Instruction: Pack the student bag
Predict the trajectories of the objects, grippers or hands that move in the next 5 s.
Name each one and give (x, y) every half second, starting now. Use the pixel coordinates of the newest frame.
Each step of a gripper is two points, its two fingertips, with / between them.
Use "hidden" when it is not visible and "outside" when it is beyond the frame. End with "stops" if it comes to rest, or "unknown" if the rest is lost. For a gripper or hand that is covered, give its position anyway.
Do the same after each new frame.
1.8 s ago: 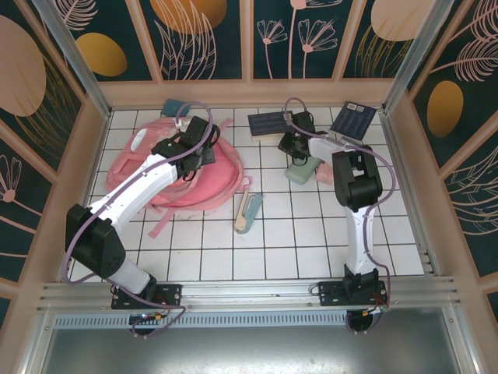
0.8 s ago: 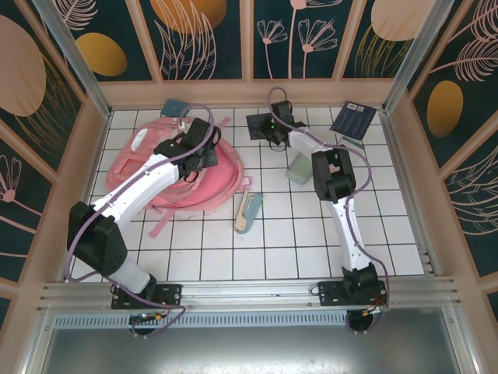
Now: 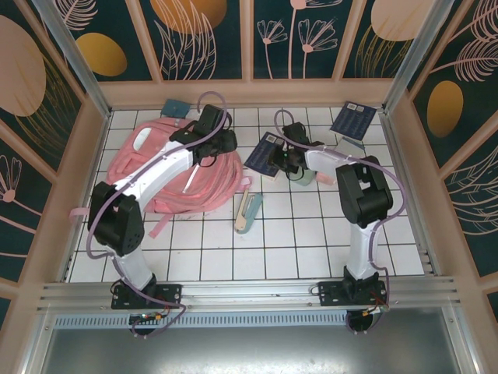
dark blue book: (267, 156) (267, 156) (267, 155) (268, 153) (269, 149) (270, 141) (270, 132) (270, 123) (269, 117) (269, 123) (270, 129)
robot's left gripper: (220, 143)/(230, 141) (242, 146)/(251, 144) (244, 147)/(255, 146) (250, 153)/(258, 151) (260, 151)/(264, 149) (261, 143)/(261, 142) (261, 124)/(261, 123) (255, 130)/(256, 129) (254, 124)/(255, 123) (251, 131)/(254, 128) (218, 145)/(227, 143)
robot's right gripper: (271, 162)/(277, 165) (279, 160)/(287, 166) (279, 161)/(286, 166) (278, 159)/(284, 163) (279, 157)/(284, 161) (284, 141)/(294, 152) (287, 126)/(290, 140) (286, 120)/(286, 133) (276, 123)/(275, 135) (280, 126)/(280, 127) (283, 132)/(283, 133)

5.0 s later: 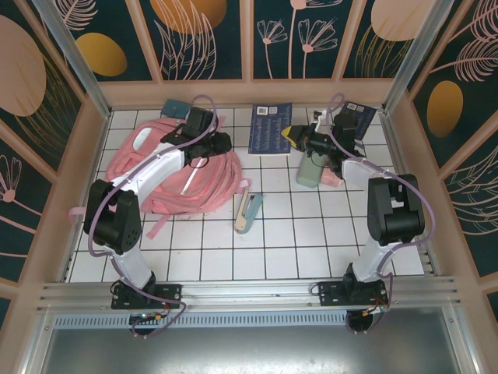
pink backpack: (173, 168) (174, 167) (176, 166) (177, 166) (184, 168) (187, 169) (187, 170) (186, 170) (185, 171) stops
dark blue book: (270, 129) (265, 135) (261, 140) (256, 145) (215, 148) hidden hidden hidden hidden hidden hidden
robot's left gripper: (217, 146)/(227, 144) (209, 169)/(221, 170) (208, 173)/(209, 173) (196, 144)/(196, 144) (187, 128)/(188, 128) (191, 129)/(191, 129) (189, 129)/(189, 129) (191, 134)/(191, 134) (201, 153)/(201, 153) (200, 155)/(210, 153) (197, 154)/(221, 148)
robot's right gripper: (283, 133)/(283, 134) (283, 138)/(283, 139) (280, 142)/(280, 143) (267, 147)/(268, 148) (228, 154)/(228, 155) (192, 154)/(193, 155) (178, 157)/(188, 164) (209, 159)/(222, 165) (273, 133)/(285, 142) (336, 120)/(346, 133) (353, 118)/(361, 128)

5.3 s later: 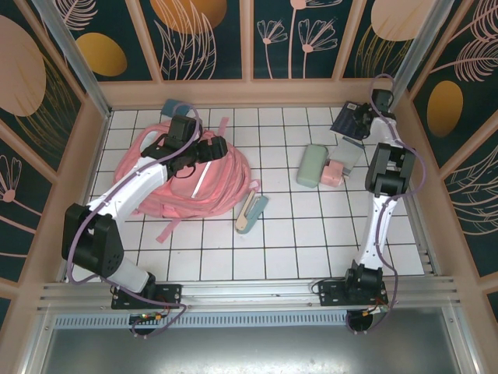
dark blue book: (353, 122) (345, 122) (295, 136) (264, 145) (262, 146) (262, 146) (262, 146) (263, 146) (267, 142) (268, 135) (268, 128)
small pale notebook with blue edges: (347, 154) (343, 157) (334, 164) (329, 168) stops
green pencil case: (312, 166) (312, 166) (305, 173) (301, 177) stops
pink pencil sharpener: (331, 174) (331, 175) (332, 186) (332, 193) stops
robot's left gripper: (197, 153)/(221, 147) (197, 152)/(221, 145) (199, 156)/(222, 148) (207, 155)/(224, 146) (243, 139)/(251, 133) (243, 143)/(253, 137) (242, 148)/(252, 142) (245, 147)/(253, 141) (250, 136)/(256, 130) (258, 136)/(264, 130) (255, 146)/(257, 145)
robot's right gripper: (356, 117)/(358, 120) (342, 122)/(344, 125) (290, 136)/(293, 139) (261, 146)/(266, 150) (279, 137)/(288, 142) (281, 146)/(290, 150) (276, 146)/(284, 149) (274, 147)/(280, 150) stops

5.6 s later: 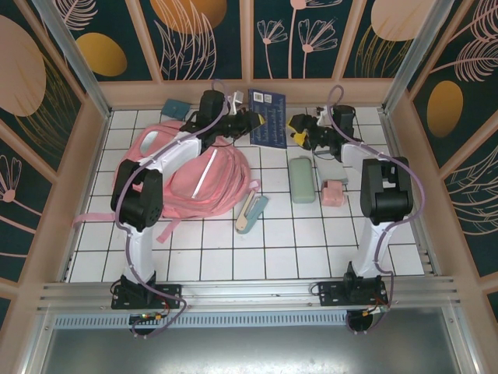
pink backpack: (182, 171) (182, 171) (182, 171) (182, 171) (182, 171) (182, 171) (183, 171) (190, 169) (197, 168) stops
dark blue book: (268, 119) (262, 123) (257, 126) (255, 127) (261, 130) (272, 136) (270, 141) (252, 148) (234, 153) hidden hidden
robot's left gripper: (260, 122)/(262, 121) (254, 132)/(255, 130) (248, 130)/(249, 129) (246, 127)/(247, 126) (230, 143)/(240, 138) (214, 166)/(227, 165) (217, 174)/(217, 174) (199, 135)/(199, 135) stops
robot's right gripper: (286, 123)/(291, 135) (279, 120)/(282, 132) (279, 115)/(282, 126) (266, 123)/(266, 124) (278, 126)/(279, 126) (288, 135)/(288, 136) (286, 137)/(286, 138) (273, 142)/(274, 143) (227, 152)/(227, 153) (193, 153)/(195, 155) (198, 154)/(207, 161)

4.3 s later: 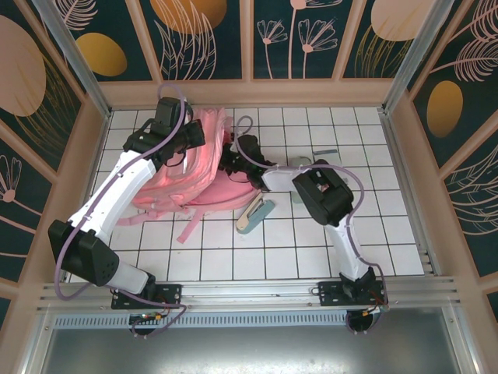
pink backpack: (197, 169) (198, 169) (199, 169) (199, 169) (199, 169) (199, 169) (193, 170) (185, 172) stops
small pale notebook with blue edges: (329, 168) (329, 168) (329, 168) (329, 168) (329, 168) (329, 168) (329, 168) (329, 168) (319, 165) (293, 158) (268, 151)
robot's left gripper: (198, 132)/(198, 132) (197, 132)/(197, 132) (197, 136)/(197, 135) (197, 135)/(198, 135) (198, 136)/(198, 136) (198, 138)/(199, 138) (199, 146)/(200, 146) (194, 157)/(210, 153) (188, 154)/(213, 146) (188, 155)/(212, 147) (200, 152)/(219, 145)
robot's right gripper: (205, 153)/(206, 154) (190, 154)/(197, 161) (213, 150)/(222, 157) (214, 157)/(221, 162) (204, 164)/(207, 166) (207, 161)/(215, 166) (257, 140)/(267, 146) (322, 138)/(334, 148) (326, 152)/(336, 163) (294, 131)/(304, 139) (261, 138)/(273, 144)

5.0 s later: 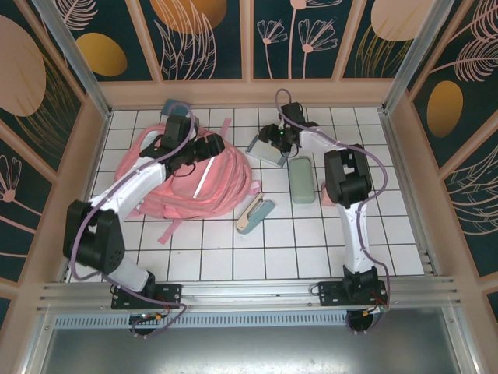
robot's left gripper: (201, 152)/(219, 144) (232, 130)/(245, 125) (239, 140)/(253, 136) (241, 144)/(251, 141) (244, 145)/(250, 143) (248, 136)/(252, 132) (251, 135)/(254, 132) (253, 138)/(258, 133) (248, 146)/(255, 142) (240, 149)/(250, 146) (243, 149)/(251, 146)
robot's right gripper: (261, 138)/(273, 144) (271, 142)/(283, 150) (280, 156)/(292, 164) (276, 151)/(286, 158) (273, 150)/(282, 155) (274, 149)/(283, 155) (276, 148)/(285, 154) (279, 146)/(288, 152) (279, 145)/(288, 151) (276, 147)/(285, 152) (279, 148)/(282, 150)

